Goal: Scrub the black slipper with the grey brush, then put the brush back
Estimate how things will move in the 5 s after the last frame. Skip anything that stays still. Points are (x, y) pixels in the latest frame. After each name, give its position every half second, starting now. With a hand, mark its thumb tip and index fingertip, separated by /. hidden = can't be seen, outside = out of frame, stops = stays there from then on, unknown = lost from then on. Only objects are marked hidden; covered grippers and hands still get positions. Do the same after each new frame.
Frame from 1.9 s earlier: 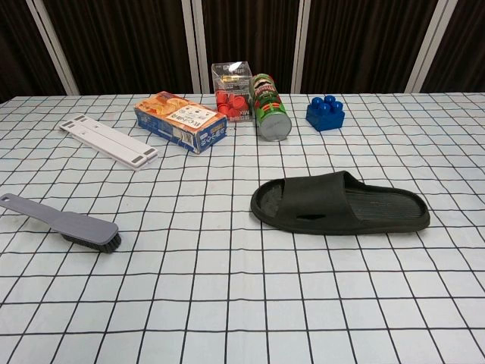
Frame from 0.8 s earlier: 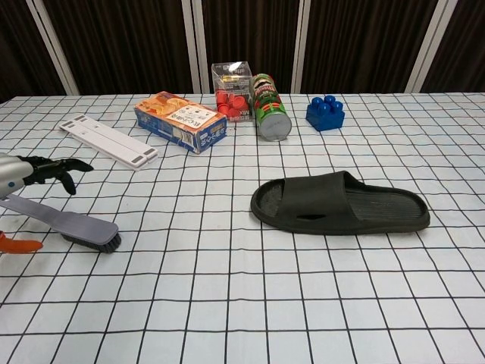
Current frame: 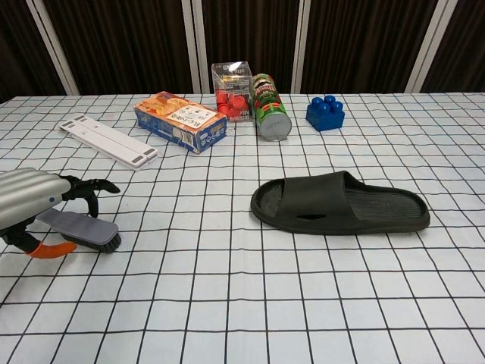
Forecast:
grey brush: (65, 224) (65, 224) (62, 227) (59, 219) (67, 199) (113, 165) (160, 147) (196, 151) (246, 160) (280, 163) (273, 167)
left robot hand: (76, 246)/(119, 191) (79, 242)/(120, 192) (83, 240)/(119, 202) (83, 230)/(107, 201) (92, 207)/(110, 183) (138, 172)/(154, 149) (185, 153)/(198, 131) (219, 156)/(231, 135) (269, 166)/(281, 146) (303, 169)/(313, 149) (296, 173)/(305, 154)
right robot hand: outside outside outside outside outside (433, 190)/(371, 163) (387, 205)/(328, 181) (341, 222)/(287, 200) (342, 227)/(290, 205) (331, 240)/(277, 220) (325, 244)/(269, 226)

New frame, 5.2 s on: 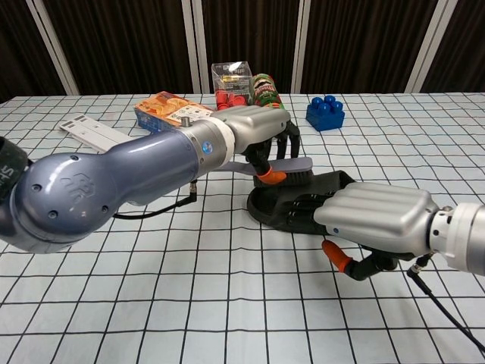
grey brush: (262, 169) (244, 170) (258, 166) (279, 163) (265, 171) (254, 175) (258, 177) (208, 154) (102, 209) (55, 221) (50, 230)
black slipper: (335, 205) (337, 203) (339, 202) (339, 202) (339, 202) (342, 200) (346, 197) stops
left robot hand: (286, 176)/(294, 158) (267, 177)/(277, 159) (281, 172)/(290, 154) (301, 168)/(311, 149) (288, 178)/(299, 159) (277, 182)/(289, 163) (281, 184)/(293, 165) (236, 160)/(252, 140) (128, 218)/(150, 197) (77, 235)/(105, 204) (65, 243)/(106, 180)
right robot hand: (324, 242)/(269, 224) (329, 235)/(276, 215) (332, 239)/(279, 216) (329, 242)/(277, 221) (329, 244)/(277, 222) (337, 236)/(288, 211) (350, 221)/(305, 193) (383, 209)/(328, 186) (483, 154)/(430, 117) outside outside

